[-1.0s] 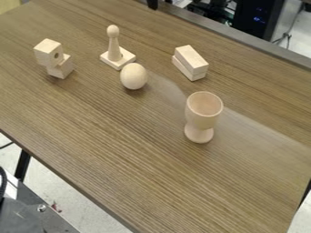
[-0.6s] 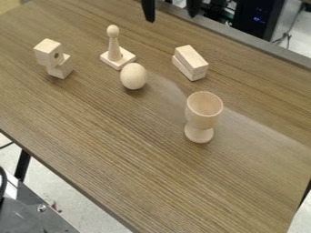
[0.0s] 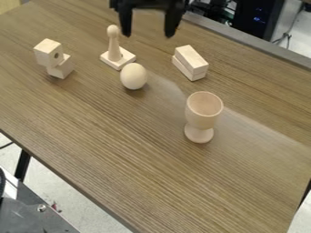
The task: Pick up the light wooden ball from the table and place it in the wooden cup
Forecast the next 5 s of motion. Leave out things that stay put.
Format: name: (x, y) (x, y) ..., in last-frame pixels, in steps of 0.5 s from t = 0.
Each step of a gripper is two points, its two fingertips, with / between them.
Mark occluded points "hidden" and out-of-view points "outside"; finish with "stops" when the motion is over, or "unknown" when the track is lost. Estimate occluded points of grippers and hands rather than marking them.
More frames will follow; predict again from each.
light wooden ball: (134, 76) (134, 76) (134, 76) (134, 76) (137, 73) (144, 63) (151, 53) (186, 25) (201, 25) (201, 44) (205, 69)
black robot gripper: (127, 36)/(169, 37) (116, 64)/(156, 67) (118, 84)/(156, 88) (119, 82)/(157, 86) (123, 79)/(159, 81) (129, 71)/(163, 71) (136, 63)/(167, 61) (168, 37)/(204, 35) (181, 36)/(219, 35) (181, 55)/(220, 55) (184, 79)/(224, 81)

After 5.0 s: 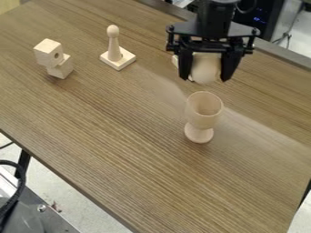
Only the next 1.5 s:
light wooden ball: (205, 69) (212, 79) (213, 86) (206, 99)
black robot gripper: (184, 79)/(224, 81) (191, 90)/(230, 93) (191, 96)/(231, 100) (187, 100)/(230, 104)

